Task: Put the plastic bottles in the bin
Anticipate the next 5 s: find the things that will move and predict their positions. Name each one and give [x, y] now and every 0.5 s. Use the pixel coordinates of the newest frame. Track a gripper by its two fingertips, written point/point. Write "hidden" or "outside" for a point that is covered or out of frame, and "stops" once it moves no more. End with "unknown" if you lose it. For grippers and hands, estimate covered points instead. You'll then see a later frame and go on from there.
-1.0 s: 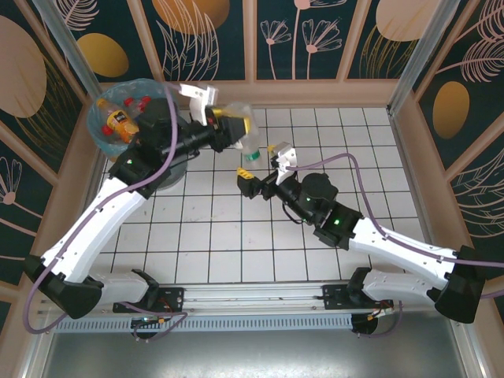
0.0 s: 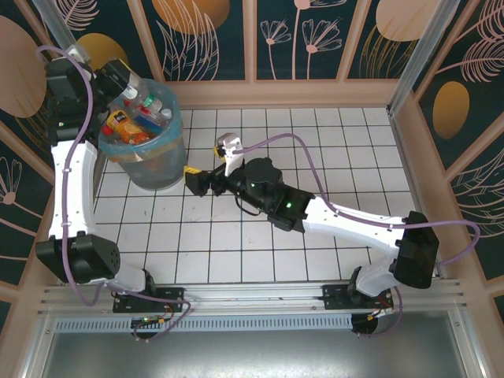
clear plastic bottle with green cap: [135, 87] [148, 98] [159, 103] [161, 104] [158, 105] stops
robot's left gripper: [111, 76]/[121, 67] [124, 97]/[137, 80] [115, 78]/[126, 69] [162, 78]/[172, 73] [150, 94]/[159, 89] [143, 101]/[151, 96] [106, 83]/[121, 74] [168, 157]/[183, 160] [162, 180]/[182, 179] [147, 169]/[168, 167] [137, 176]/[161, 173]
robot's right gripper: [187, 168]/[213, 150] [188, 181]/[213, 164] [191, 184]/[216, 168] [188, 190]/[213, 174] [188, 191]/[213, 176] [189, 192]/[214, 177] [190, 191]/[216, 176] [254, 147]/[283, 143] [328, 165]/[356, 172] [348, 180]/[376, 187] [337, 178]/[364, 179]

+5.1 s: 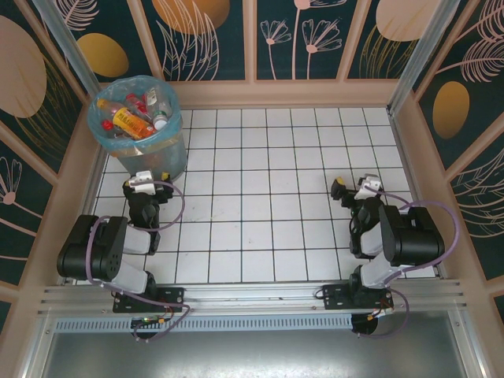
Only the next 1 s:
robot's right gripper: [341, 178]/[367, 181] [347, 169]/[374, 176] [347, 168]/[373, 175]

